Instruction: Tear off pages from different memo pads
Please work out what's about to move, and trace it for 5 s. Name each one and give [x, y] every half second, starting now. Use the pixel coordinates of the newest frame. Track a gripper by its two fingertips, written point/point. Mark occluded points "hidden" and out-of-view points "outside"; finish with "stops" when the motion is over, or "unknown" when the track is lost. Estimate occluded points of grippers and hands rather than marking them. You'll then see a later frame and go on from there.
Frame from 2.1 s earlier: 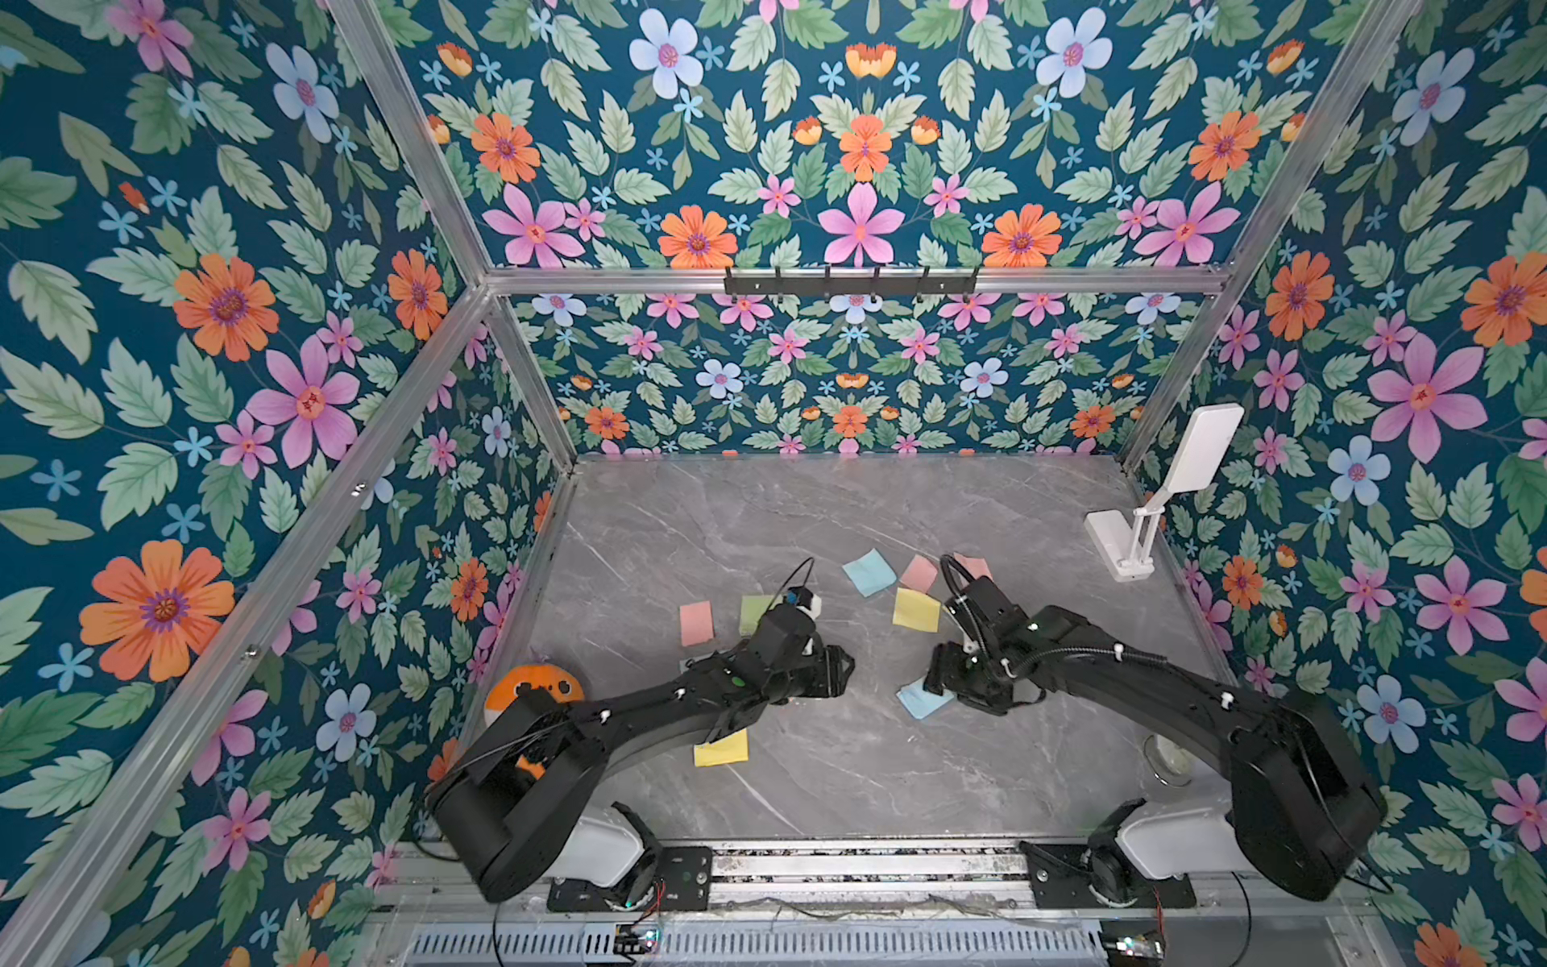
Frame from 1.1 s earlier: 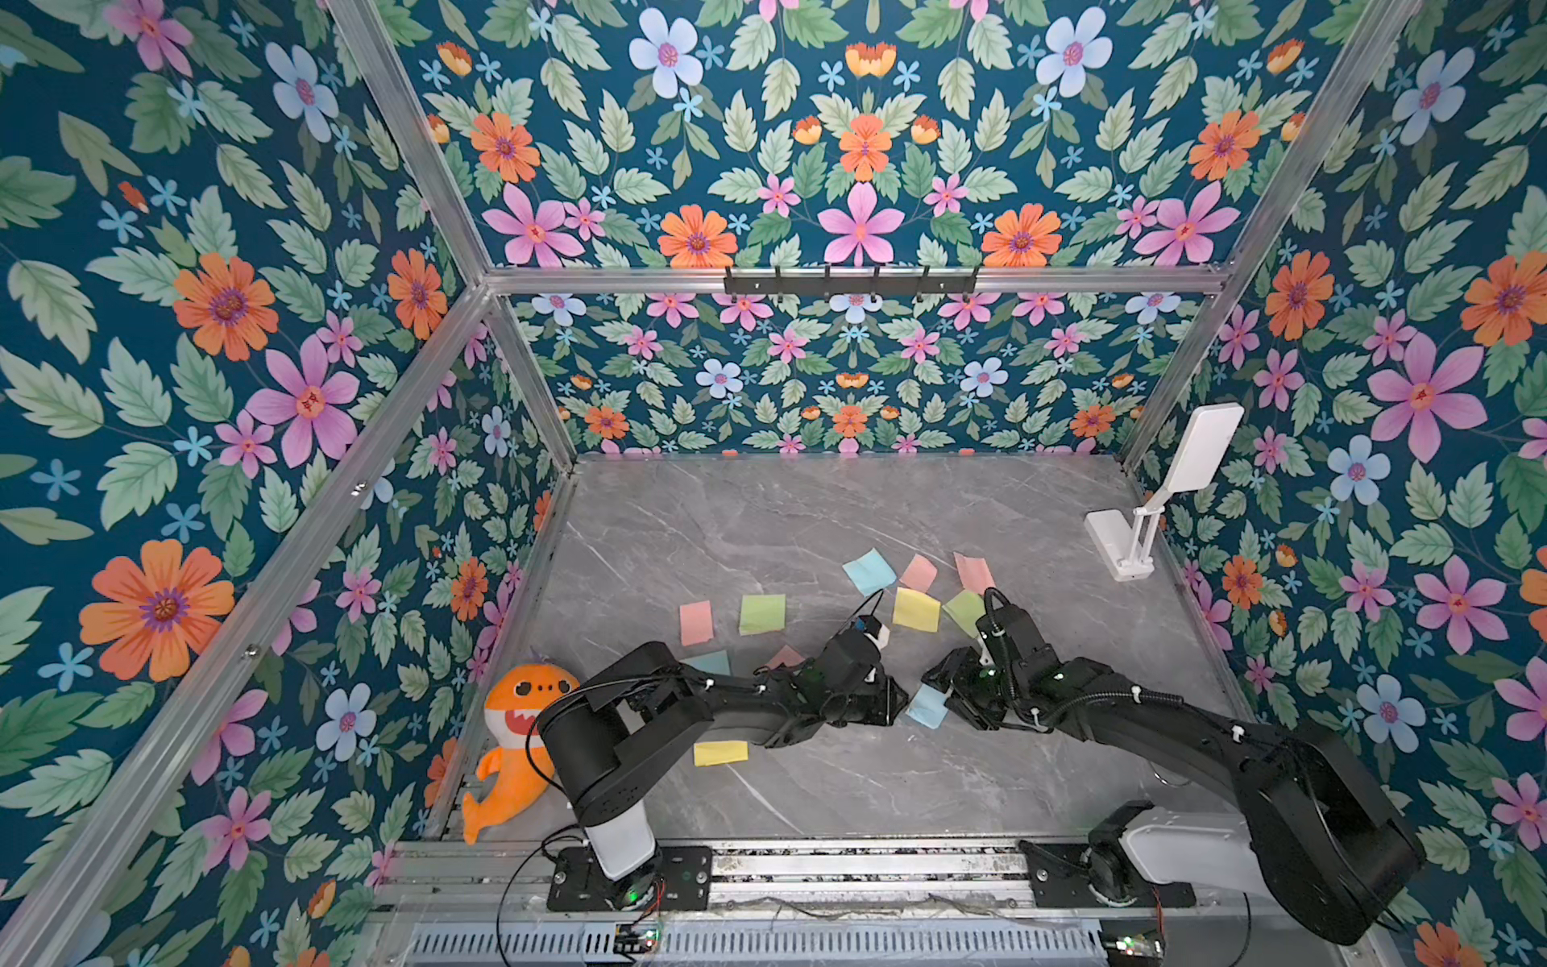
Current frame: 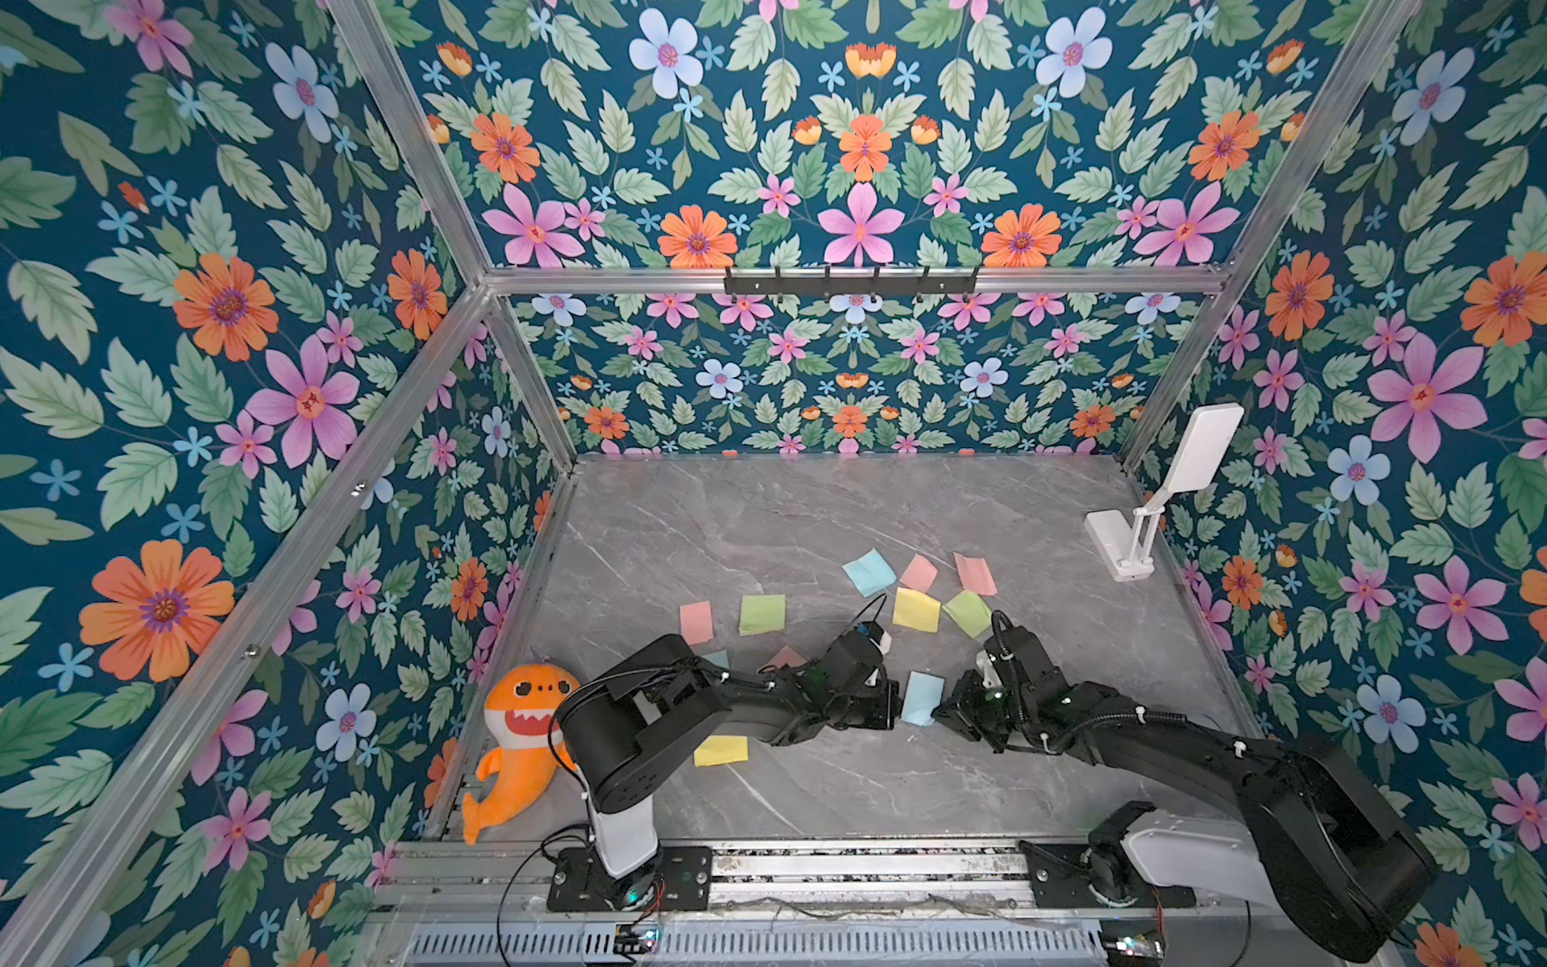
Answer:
light blue memo pad: [921, 699] [898, 681] [881, 677] [871, 678] [863, 679] [862, 682] stops
light blue memo page: [921, 699] [898, 680] [881, 676] [871, 678] [863, 679] [862, 682] stops
left gripper: [902, 694]/[897, 718] [896, 663]/[889, 674] [889, 643]/[882, 652] [883, 641]/[876, 650] [877, 645]/[871, 652] [874, 648]/[869, 656] [874, 651]/[869, 659] stops
right gripper: [933, 713]/[950, 728] [912, 690]/[921, 699] [896, 686]/[903, 693] [886, 693]/[895, 702] [877, 701]/[889, 713] stops

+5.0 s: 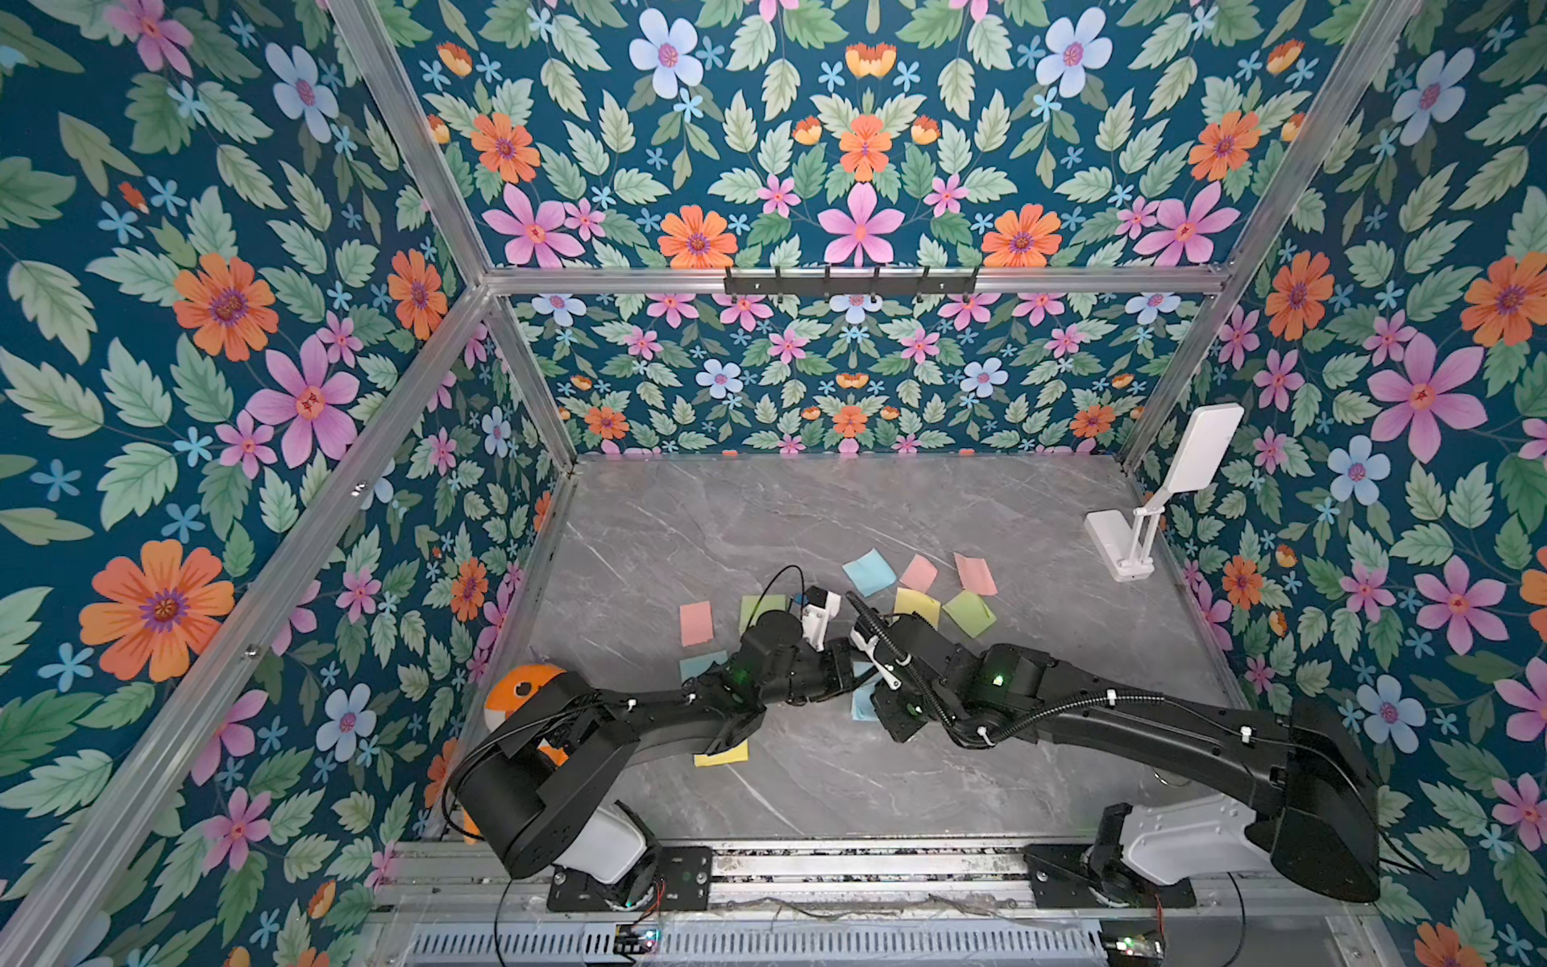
light blue memo pad: [870, 691] [885, 682] [882, 687] [894, 692] [909, 716] stops
light blue memo page: [870, 691] [885, 682] [882, 687] [894, 692] [909, 716] stops
left gripper: [880, 660]/[875, 667] [897, 648]/[892, 655] [899, 645]/[894, 653] [885, 644]/[862, 679] [886, 660]/[856, 703] [885, 672]/[861, 711] [890, 687]/[868, 716] stops
right gripper: [875, 701]/[887, 718] [894, 689]/[904, 706] [902, 689]/[911, 706] [907, 686]/[917, 702] [913, 693]/[923, 710] [906, 730]/[916, 747] [897, 728]/[909, 747] [902, 720]/[914, 742] stops

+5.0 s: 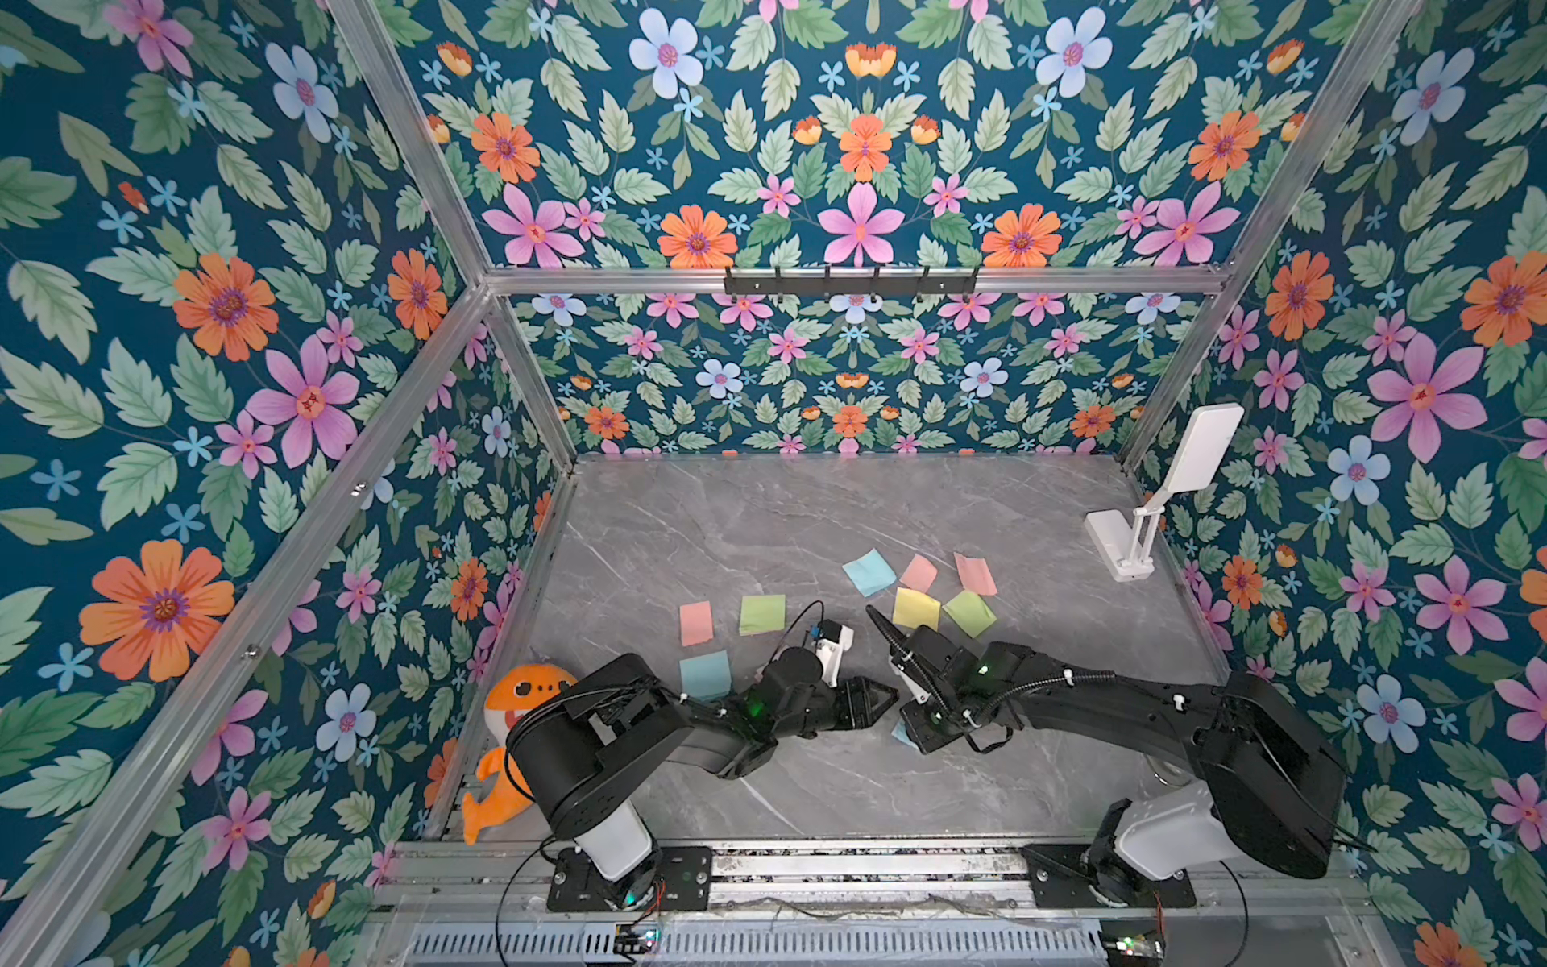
light blue memo pad: [911, 725] [917, 723] [920, 721] [923, 718] [925, 718] [933, 712] [941, 706] [947, 699] [945, 691] [941, 690] [923, 682]
light blue memo page: [911, 725] [917, 723] [920, 721] [923, 718] [925, 718] [933, 712] [941, 706] [947, 699] [945, 691] [941, 690] [923, 682]
left gripper: [899, 691]/[875, 720] [903, 695]/[879, 722] [906, 698]/[882, 725] [905, 703]/[880, 729] [908, 703]/[884, 730] [913, 703]/[892, 727] [917, 702]/[899, 723] [921, 692]/[907, 712] [934, 668]/[920, 692] [937, 678]/[921, 700] [919, 658]/[897, 684]
right gripper: [902, 713]/[914, 735] [906, 711]/[918, 733] [910, 707]/[920, 729] [909, 708]/[919, 728] [911, 706]/[920, 728] [917, 703]/[925, 724] [926, 699]/[932, 719] [941, 693]/[947, 713] [959, 692]/[969, 703] [943, 692]/[957, 706] [931, 683]/[942, 696]

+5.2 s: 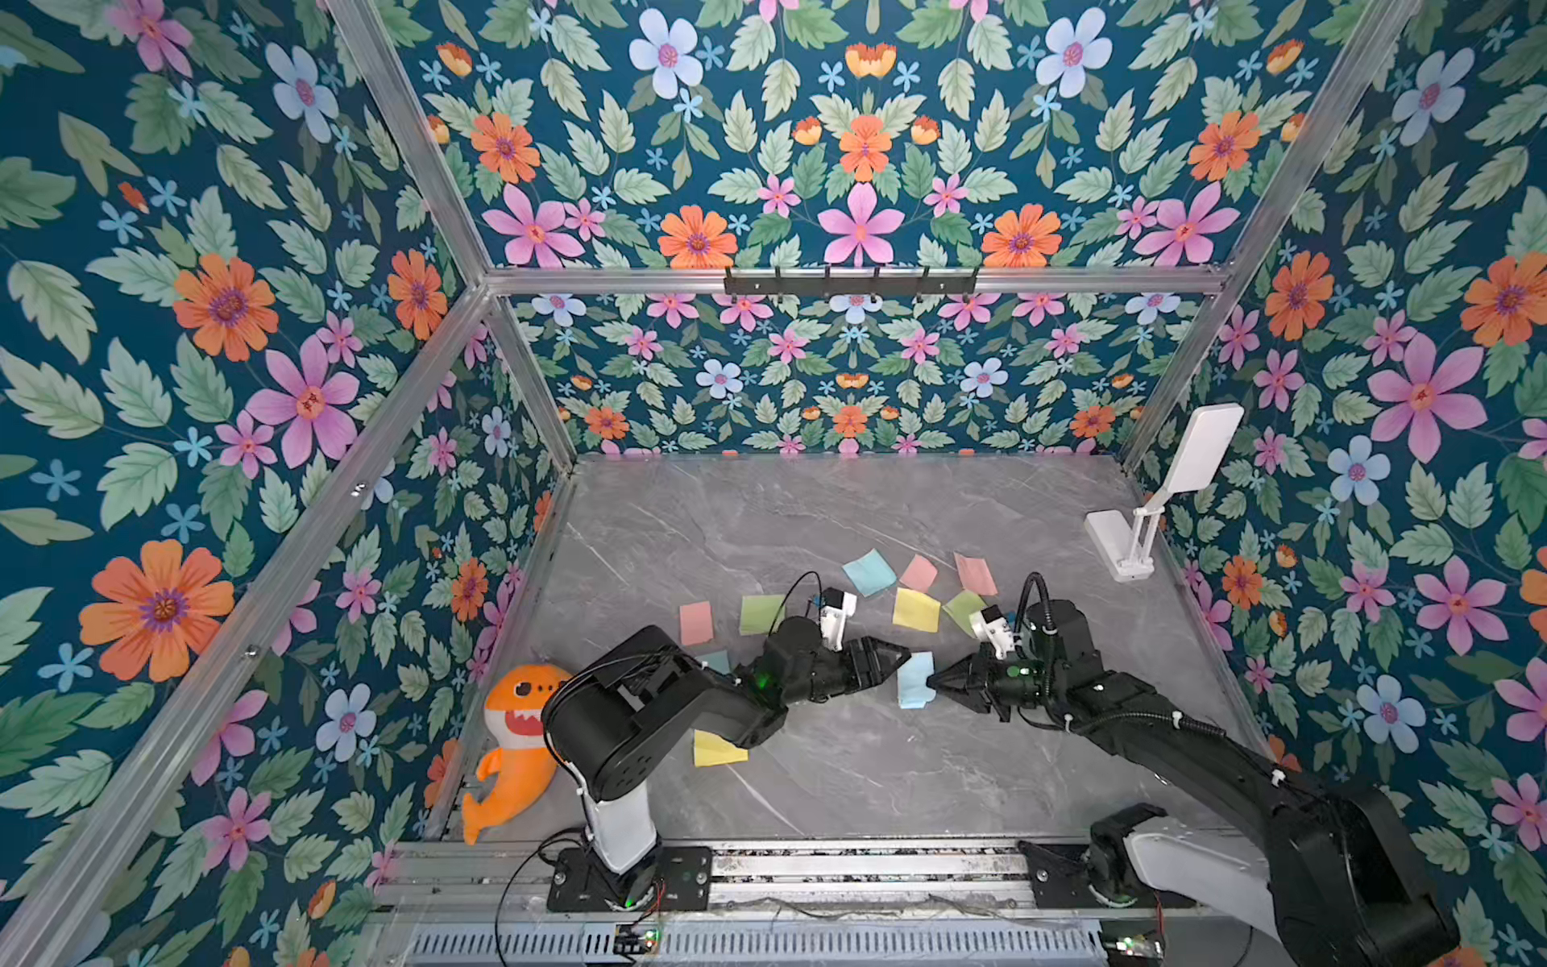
light blue memo pad: [916, 679] [906, 675] [896, 682] [887, 690] [886, 692] [885, 695] stops
light blue memo page: [916, 679] [906, 675] [896, 682] [887, 690] [886, 692] [885, 695] stops
right gripper: [926, 679]/[935, 691] [918, 673]/[929, 687] [904, 683]/[916, 697] [891, 694]/[903, 708] [886, 694]/[898, 708] [882, 694]/[894, 709] [879, 694]/[891, 711] [878, 699]/[890, 715] stops

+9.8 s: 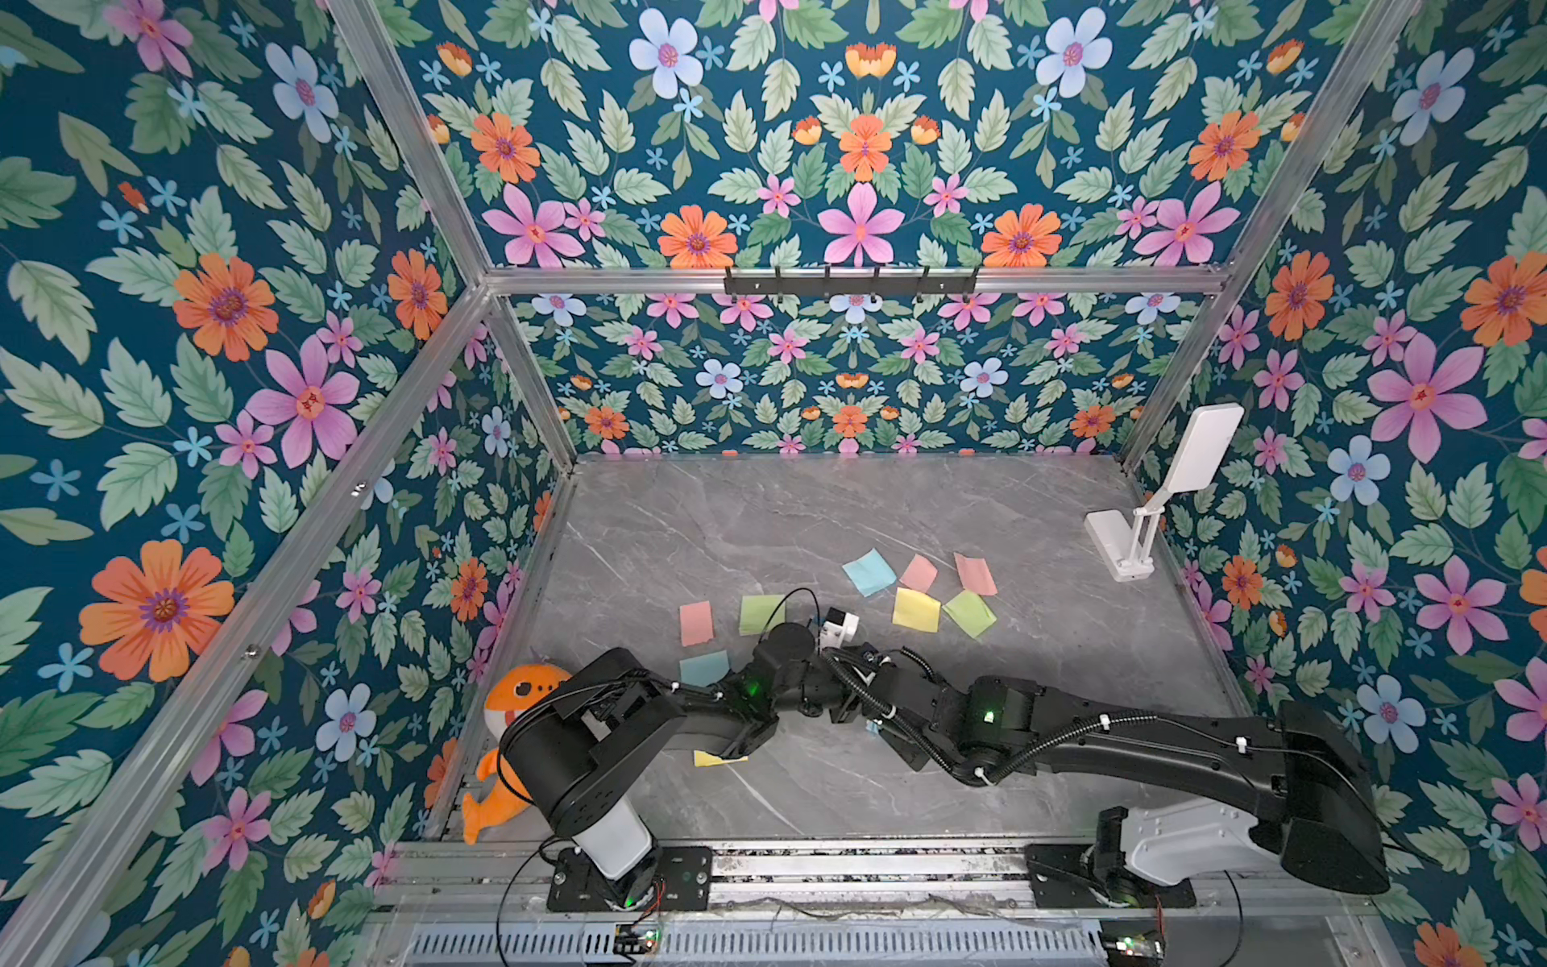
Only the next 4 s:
light blue memo pad: [885, 713] [887, 681] [887, 678] [881, 679] [864, 703] [855, 710] stops
light blue memo page: [887, 711] [889, 680] [891, 678] hidden hidden hidden [1027, 636] stops
left gripper: [894, 679]/[887, 687] [883, 658]/[856, 692] [895, 666]/[856, 701] [884, 675]/[868, 692] [866, 698]/[857, 714] [822, 674]/[815, 703] [724, 625]/[642, 629] [685, 597]/[605, 601] [665, 580]/[590, 597]
right gripper: [882, 723]/[894, 735] [894, 696]/[904, 706] [899, 689]/[908, 699] [961, 645]/[969, 652] [990, 635]/[997, 641] [1005, 628]/[1010, 637] [1042, 613]/[1073, 632] [1047, 593]/[1114, 607] [1047, 595]/[1122, 609]

